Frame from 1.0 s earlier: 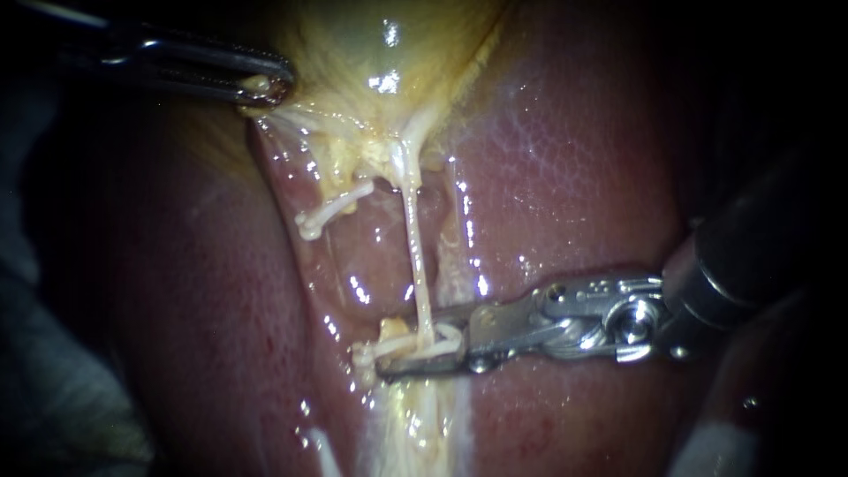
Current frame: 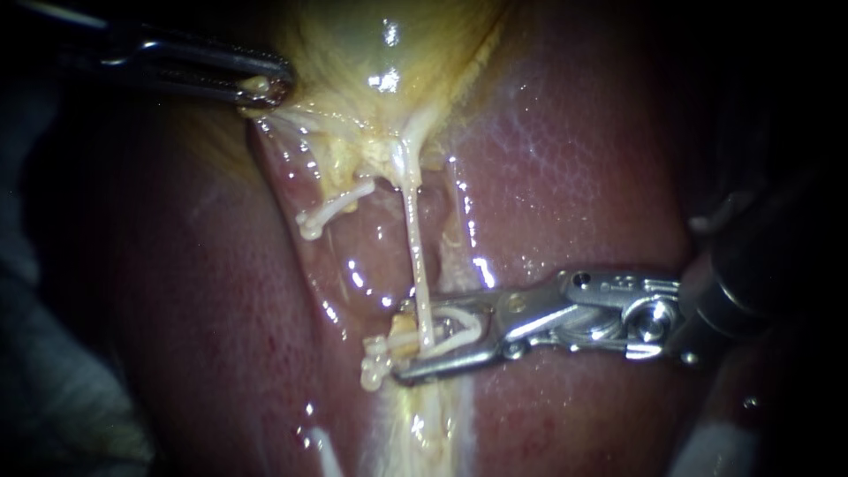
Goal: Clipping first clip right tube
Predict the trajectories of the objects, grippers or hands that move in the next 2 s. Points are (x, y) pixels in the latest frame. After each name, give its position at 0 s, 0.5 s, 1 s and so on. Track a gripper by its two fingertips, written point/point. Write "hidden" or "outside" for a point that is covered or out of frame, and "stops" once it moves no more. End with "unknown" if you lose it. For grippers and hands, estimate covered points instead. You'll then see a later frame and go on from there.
white surgical clip: (441, 334) (435, 338) (430, 342) (426, 356) (424, 368)
right gripper: (401, 311)/(396, 378) (389, 314)/(386, 385) (380, 317)/(379, 391) (374, 335)/(376, 402) (370, 351)/(374, 412)

